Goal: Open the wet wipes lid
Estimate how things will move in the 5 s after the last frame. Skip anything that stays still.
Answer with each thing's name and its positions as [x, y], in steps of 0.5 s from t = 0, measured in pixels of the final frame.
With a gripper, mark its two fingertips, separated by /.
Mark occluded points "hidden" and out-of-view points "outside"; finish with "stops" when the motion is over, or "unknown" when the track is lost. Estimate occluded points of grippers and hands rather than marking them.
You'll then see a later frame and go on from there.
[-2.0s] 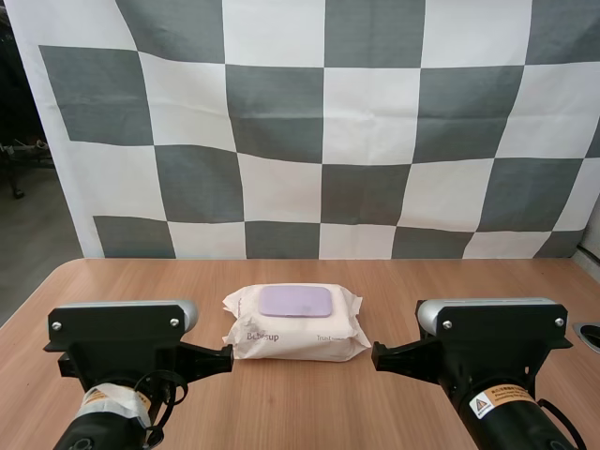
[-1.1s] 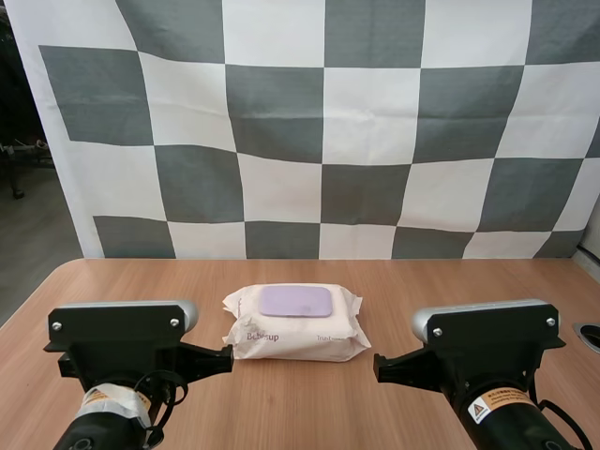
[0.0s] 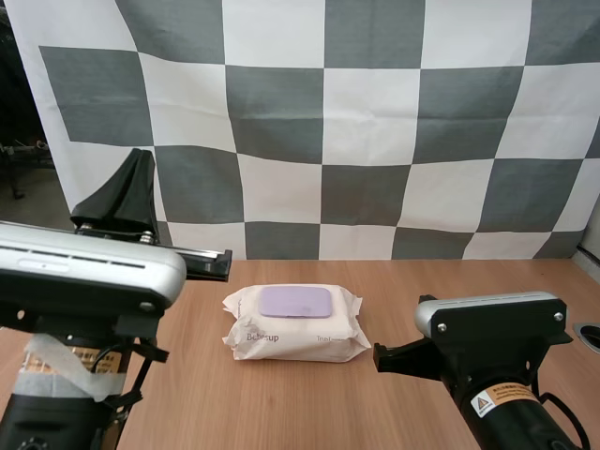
robot's left gripper: [138, 160]/[138, 160] [121, 89]/[121, 89] [132, 146]/[132, 146] [206, 287]/[206, 287] [219, 295]/[219, 295] [208, 328]/[208, 328] [215, 333]/[234, 342] [226, 328]/[245, 341] [223, 334]/[242, 343] [238, 331]/[256, 340] [260, 348]/[261, 349]
robot's right gripper: [428, 305]/[428, 305] [468, 224]/[468, 224] [473, 174]/[473, 174] [445, 249]/[445, 249] [376, 261]/[376, 261] [365, 267]/[365, 267] [322, 301]/[331, 278] [320, 302]/[330, 278] [305, 309]/[320, 273] [303, 310]/[316, 274] [308, 317]/[318, 281]

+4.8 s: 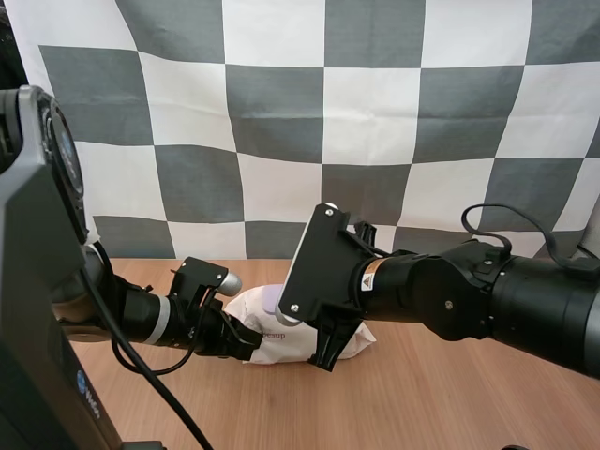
wet wipes pack with purple lid: [299, 323] [304, 333] [304, 333] [304, 333] [304, 333] [304, 332] [303, 329] [298, 322] [295, 318] [291, 325] [289, 334]
robot's left gripper: [255, 339]/[260, 342] [266, 360]/[267, 361] [266, 361]/[267, 361] [266, 361]/[267, 361] [266, 362]/[266, 363] [265, 362]/[266, 363] [264, 363]/[265, 364] [264, 362]/[265, 363] [259, 368]/[259, 369] [254, 382]/[255, 383] [256, 381]/[256, 382]
robot's right gripper: [303, 310]/[316, 274] [316, 334]/[319, 298] [314, 325]/[316, 296] [313, 338]/[313, 303] [307, 327]/[307, 307] [320, 321]/[320, 307] [317, 316]/[317, 306] [304, 279]/[306, 269] [303, 280]/[305, 268] [301, 268]/[301, 266] [313, 264]/[313, 264]

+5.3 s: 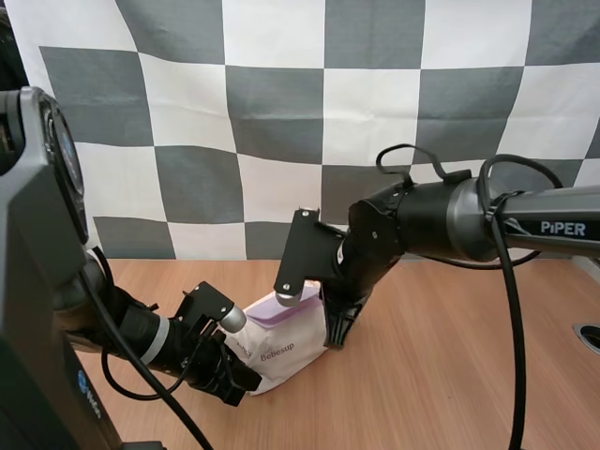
wet wipes pack with purple lid: [289, 334] [289, 334] [289, 333] [289, 332] [289, 330] [288, 330] [287, 329] [286, 328] [285, 324] stops
robot's left gripper: [256, 381]/[256, 381] [256, 381]/[256, 382] [257, 379]/[257, 380] [257, 378]/[258, 379] [258, 376]/[258, 377] [259, 376]/[259, 376] [260, 375]/[260, 376] [258, 376]/[258, 376] [254, 366]/[255, 367] [215, 291]/[230, 303] [229, 254]/[229, 254]
robot's right gripper: [332, 299]/[332, 299] [317, 296]/[317, 296] [316, 297]/[316, 297] [313, 308]/[313, 308] [318, 306]/[318, 306] [311, 300]/[311, 300] [297, 264]/[297, 264] [283, 265]/[283, 265] [284, 270]/[284, 270] [310, 214]/[311, 212] [404, 202]/[404, 202]

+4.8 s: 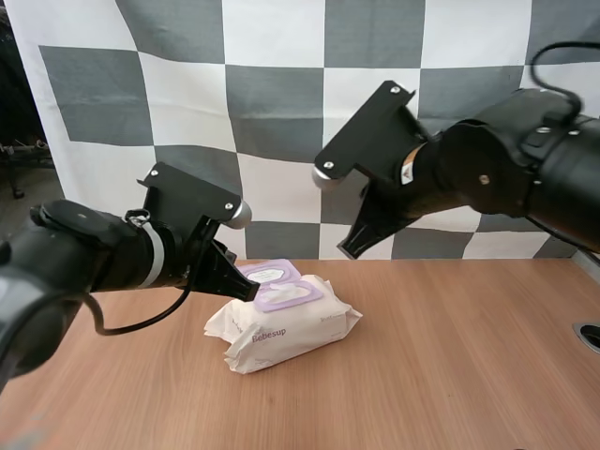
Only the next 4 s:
robot's left gripper: [230, 261]/[230, 261] [185, 263]/[185, 263] [164, 264]/[164, 264] [195, 298]/[195, 298] [179, 318]/[180, 318] [164, 320]/[164, 320] [179, 319]/[179, 319] stops
robot's right gripper: [362, 202]/[363, 201] [411, 208]/[411, 208] [447, 233]/[447, 233] [432, 289]/[432, 289] [414, 323]/[414, 323] stops

